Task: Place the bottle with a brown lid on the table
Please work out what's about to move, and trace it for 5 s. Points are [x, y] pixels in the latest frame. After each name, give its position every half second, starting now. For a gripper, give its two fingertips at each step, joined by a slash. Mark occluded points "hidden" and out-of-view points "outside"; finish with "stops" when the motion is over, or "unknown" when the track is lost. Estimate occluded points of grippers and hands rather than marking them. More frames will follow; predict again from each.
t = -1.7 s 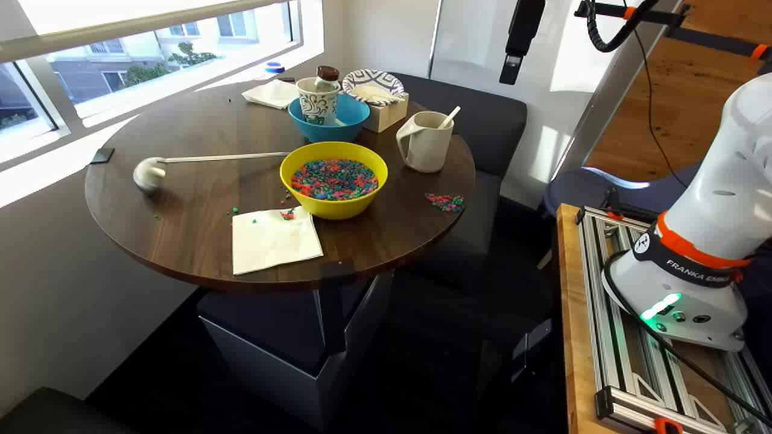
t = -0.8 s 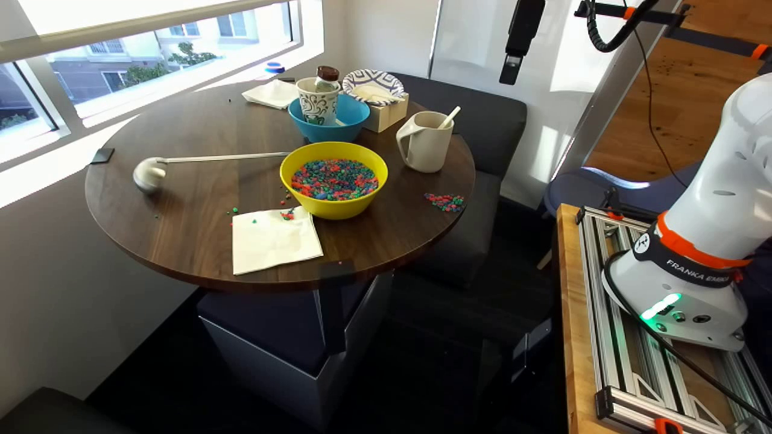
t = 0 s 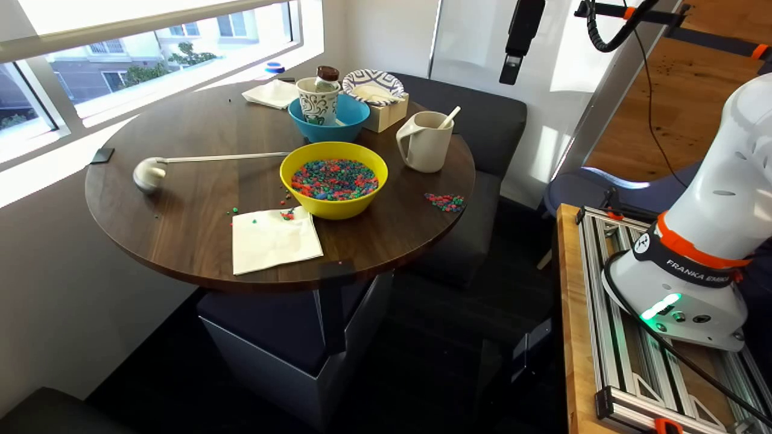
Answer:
gripper: [511, 67]/[507, 83] [484, 34]/[471, 42] outside outside outside [416, 11]/[390, 16] [387, 39]/[360, 46] [378, 51]/[350, 60] [348, 68]/[316, 76] stops

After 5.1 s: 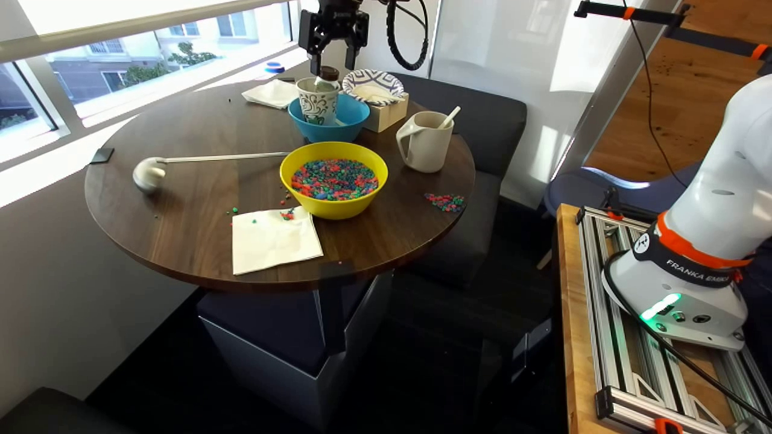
bottle with a brown lid: [327, 95] [327, 95] [327, 95] [329, 68] [335, 34] [372, 27] [404, 31] [418, 49] [428, 61] [431, 76] [435, 96]
gripper: [349, 69]/[318, 75] [341, 73]/[313, 78] [333, 77]/[316, 80] [331, 58]/[314, 60] [341, 10]/[324, 12] outside [415, 11]/[399, 12] [437, 26]/[420, 27] [438, 43]/[421, 43] [444, 56]/[428, 58] [441, 77]/[426, 78]

